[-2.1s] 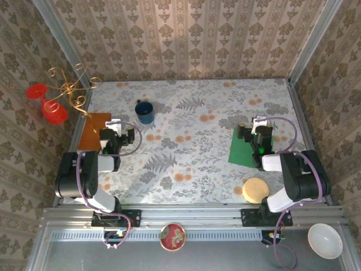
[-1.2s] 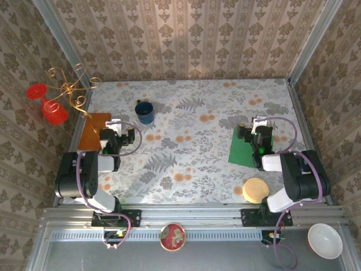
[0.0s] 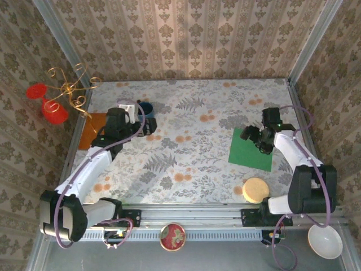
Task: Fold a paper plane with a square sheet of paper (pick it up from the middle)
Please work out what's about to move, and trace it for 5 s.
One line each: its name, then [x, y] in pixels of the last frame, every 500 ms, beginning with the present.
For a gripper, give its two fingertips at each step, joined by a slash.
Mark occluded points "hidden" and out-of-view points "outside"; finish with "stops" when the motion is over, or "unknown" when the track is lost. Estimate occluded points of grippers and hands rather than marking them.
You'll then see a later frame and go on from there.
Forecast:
green square paper sheet: [252, 149] [252, 149] [234, 147] [214, 149] [204, 150] [203, 149] [201, 149] [199, 144] [191, 123] [195, 119] [197, 121]
robot's left gripper: [137, 122]/[154, 121] [163, 123]/[180, 124] [166, 125]/[183, 125] [171, 136]/[184, 133] [191, 144]/[203, 142] [193, 147]/[206, 146] [192, 147]/[206, 145] [192, 148]/[199, 147] [186, 123]/[190, 121] [191, 119]/[193, 117] [187, 122]/[189, 120]
robot's right gripper: [245, 137]/[260, 146] [245, 147]/[260, 156] [228, 146]/[242, 153] [200, 145]/[211, 153] [213, 143]/[222, 147] [215, 147]/[221, 150] [211, 146]/[215, 149] [212, 145]/[216, 149] [209, 127]/[217, 134] [201, 120]/[206, 126] [200, 118]/[203, 121]

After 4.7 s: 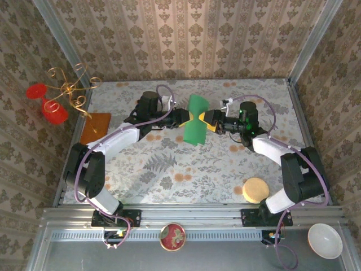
green square paper sheet: [196, 120] [198, 122] [200, 125] [199, 129] [197, 140] [195, 150] stops
robot's left gripper: [191, 119]/[193, 118] [186, 124]/[188, 122] [177, 134]/[186, 128] [160, 135]/[172, 126] [166, 145]/[179, 138] [181, 151]/[192, 148] [183, 150]/[191, 148] [183, 151]/[189, 150] stops
robot's right gripper: [200, 116]/[204, 122] [201, 120]/[203, 122] [203, 123]/[203, 123] [198, 120]/[198, 121] [195, 142]/[195, 142] [198, 145]/[199, 146] [199, 146]/[199, 147] [207, 140]/[211, 143] [213, 142]/[217, 145] stops

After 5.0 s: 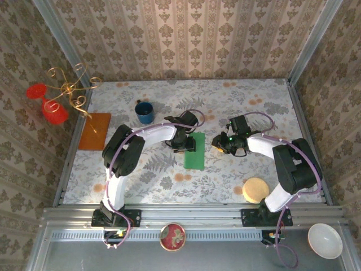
robot's left gripper: [182, 153]/[191, 153] [182, 153]/[191, 153] [182, 153]/[191, 153] [182, 153]/[191, 153] [182, 153]/[191, 153] [182, 153]/[191, 152] [185, 138]/[194, 136] [196, 150]/[196, 149] [194, 150]/[194, 150] [178, 152]/[178, 152] [194, 146]/[194, 146]
robot's right gripper: [213, 144]/[218, 147] [213, 144]/[217, 146] [212, 144]/[216, 147] [207, 146]/[210, 148] [200, 148]/[202, 149] [201, 151]/[202, 151] stops

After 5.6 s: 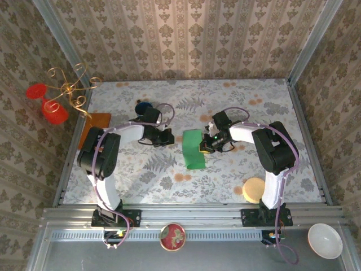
robot's left gripper: [174, 143]/[175, 143] [189, 143]/[189, 143] [180, 139]/[180, 139] [186, 138]/[186, 138] [183, 131]/[184, 131] [186, 133]/[186, 133] [191, 131]/[191, 131] [194, 156]/[194, 156] [181, 161]/[181, 161] [192, 161]/[192, 161] [182, 165]/[182, 165]

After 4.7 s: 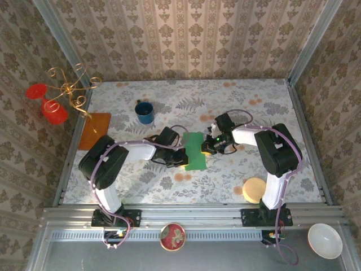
robot's left gripper: [187, 164]/[187, 164] [192, 158]/[192, 158] [181, 172]/[181, 172] [176, 155]/[178, 155] [184, 142]/[189, 139] [187, 145]/[193, 142] [186, 147]/[192, 143] [186, 146]/[192, 142] [185, 147]/[191, 143] [185, 143]/[190, 139] [187, 144]/[191, 141]
robot's right gripper: [204, 153]/[204, 153] [204, 153]/[204, 153] [204, 153]/[204, 153] [203, 151]/[203, 151] [201, 141]/[205, 143] [211, 146]/[219, 151] [207, 156]/[213, 160] [201, 158]/[206, 162] [202, 158]/[204, 159] [205, 160]/[205, 160] [201, 155]/[201, 155]

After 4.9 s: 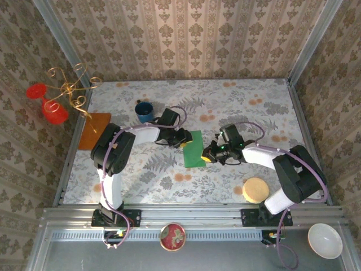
robot's left gripper: [187, 144]/[191, 141] [187, 144]/[191, 141] [187, 144]/[191, 142] [187, 144]/[190, 142] [187, 144]/[190, 142] [187, 144]/[190, 142] [187, 144]/[190, 142] [187, 144]/[190, 142] [179, 133]/[183, 131] [178, 137]/[180, 136] [187, 148]/[187, 148]
robot's right gripper: [202, 156]/[203, 156] [192, 152]/[192, 152] [192, 151]/[192, 151] [191, 151]/[191, 151] [191, 150]/[191, 151] [190, 151]/[191, 151] [190, 151]/[191, 151] [190, 151]/[191, 151] [187, 148]/[191, 151] [188, 148]/[191, 151] [191, 151]/[191, 152]

